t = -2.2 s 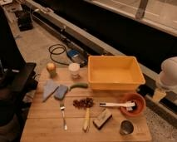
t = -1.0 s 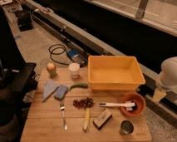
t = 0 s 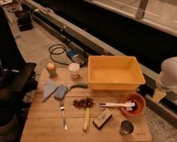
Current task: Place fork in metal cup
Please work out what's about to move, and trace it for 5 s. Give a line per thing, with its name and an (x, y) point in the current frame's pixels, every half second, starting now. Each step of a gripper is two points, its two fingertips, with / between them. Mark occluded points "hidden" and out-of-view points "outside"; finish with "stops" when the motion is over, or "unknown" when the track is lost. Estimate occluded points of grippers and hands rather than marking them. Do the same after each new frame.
robot's right gripper: (155, 100)/(159, 81) (155, 100)/(154, 79) (138, 101)/(132, 79) (129, 104)/(119, 82) (135, 101)/(123, 81) (121, 100)/(108, 82) (106, 99)/(92, 83) (106, 99)/(92, 83) (96, 103)/(81, 89) (80, 108)/(63, 96) (70, 114)/(52, 105)

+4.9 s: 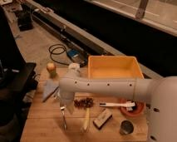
robot's right gripper: (71, 113)/(53, 104) (72, 109)/(54, 99) (82, 104)/(65, 94) (79, 108)/(62, 98) (76, 112)/(58, 103) (74, 112)/(57, 104) (71, 116)/(53, 108) (70, 118)/(54, 111) (68, 118)/(59, 114) (65, 115)/(64, 115) (65, 115)/(64, 114)

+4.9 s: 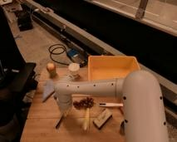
silver fork: (64, 114) (67, 109) (80, 107) (98, 110) (101, 110) (108, 112) (121, 120) (128, 127) (127, 128) (128, 129) (129, 129)
robot's right gripper: (64, 115)/(63, 114) (68, 110)/(67, 109) (80, 106)/(79, 105) (100, 109)/(99, 108) (102, 109)/(101, 108) (107, 110)/(106, 109) (123, 118)/(122, 117) (127, 126)/(127, 124) (126, 127)/(125, 125) (131, 136)/(125, 119) (131, 136)/(124, 116)

